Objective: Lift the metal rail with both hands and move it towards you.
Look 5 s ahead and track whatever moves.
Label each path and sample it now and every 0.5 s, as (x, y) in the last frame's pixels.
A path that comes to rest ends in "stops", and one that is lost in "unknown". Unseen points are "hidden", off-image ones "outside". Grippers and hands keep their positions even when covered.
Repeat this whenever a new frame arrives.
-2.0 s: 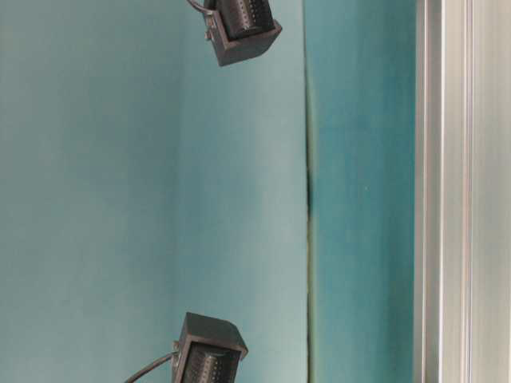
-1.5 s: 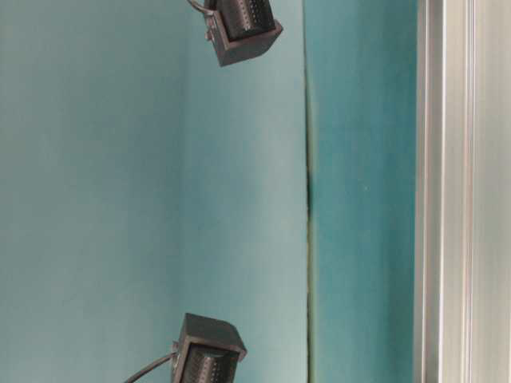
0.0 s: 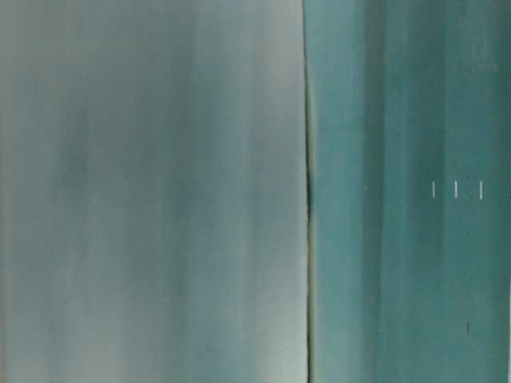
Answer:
silver metal rail: hidden hidden hidden hidden hidden (335, 189) (380, 191) (425, 192) (448, 193) (452, 193) (452, 193)

